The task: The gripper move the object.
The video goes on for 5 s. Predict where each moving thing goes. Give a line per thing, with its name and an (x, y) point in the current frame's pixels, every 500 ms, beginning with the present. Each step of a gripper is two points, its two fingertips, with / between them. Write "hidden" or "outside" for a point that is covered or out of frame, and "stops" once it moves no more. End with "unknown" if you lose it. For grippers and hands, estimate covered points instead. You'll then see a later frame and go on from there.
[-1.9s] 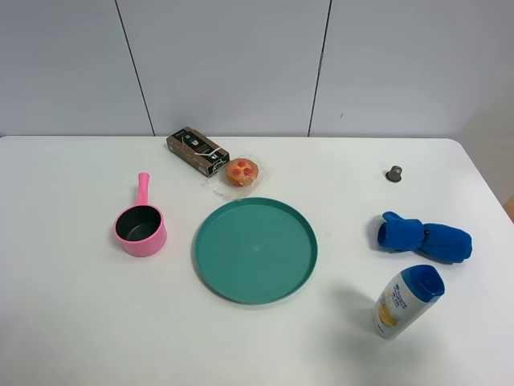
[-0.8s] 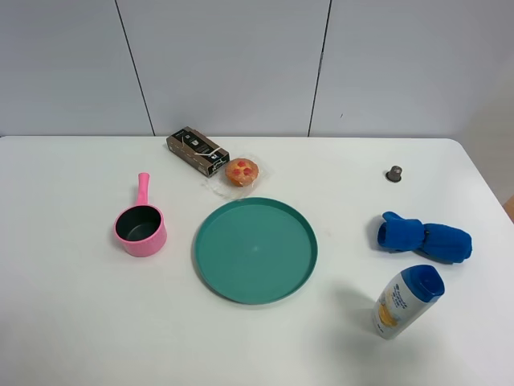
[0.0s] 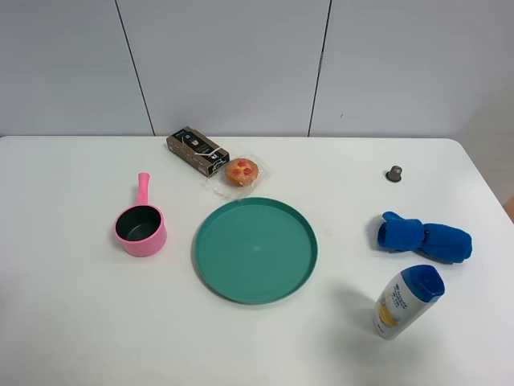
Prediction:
black robot gripper: outside (27, 166)/(27, 178) (107, 132)/(108, 143) (196, 117)/(198, 124) (218, 126)/(235, 134) (225, 140)/(258, 149) (228, 156)/(272, 165) (228, 160)/(265, 175) (234, 169)/(273, 186) (227, 166)/(264, 181) (227, 170)/(262, 186)

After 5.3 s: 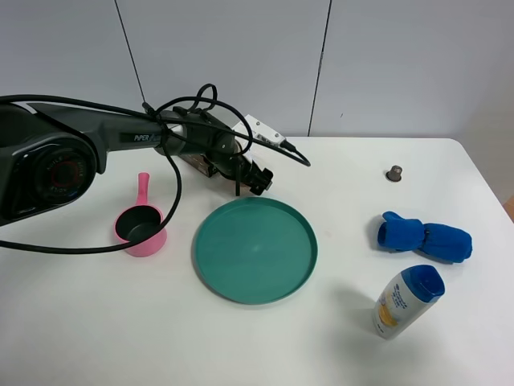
plastic-wrapped round pastry: (241, 173) (243, 173) (292, 182) (341, 190) (390, 199) (386, 198) (382, 191) (366, 196) (355, 209) (352, 217) (348, 225)
black robot gripper: (227, 172)/(260, 189) (236, 172)/(254, 183) (285, 180)/(303, 191) (333, 187)/(351, 199) (381, 195)/(400, 207) (378, 195)/(396, 207) (373, 189)/(392, 201) (358, 195)/(376, 206) (347, 207)/(364, 218) (344, 215)/(360, 225) (340, 224)/(357, 233)

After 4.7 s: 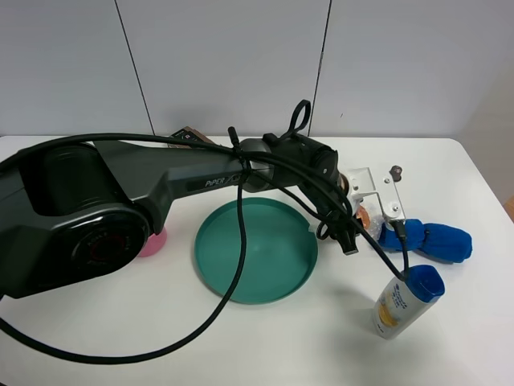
plastic-wrapped round pastry: (350, 220) (348, 228) (347, 231) (345, 233) stops
black robot gripper: (342, 219)/(358, 228) (339, 226)/(356, 235) (338, 229)/(356, 238) (334, 225)/(355, 235) (327, 201)/(348, 211) (321, 176)/(342, 186) (257, 144)/(274, 153) (162, 109)/(171, 116) (54, 106)/(57, 115) outside outside

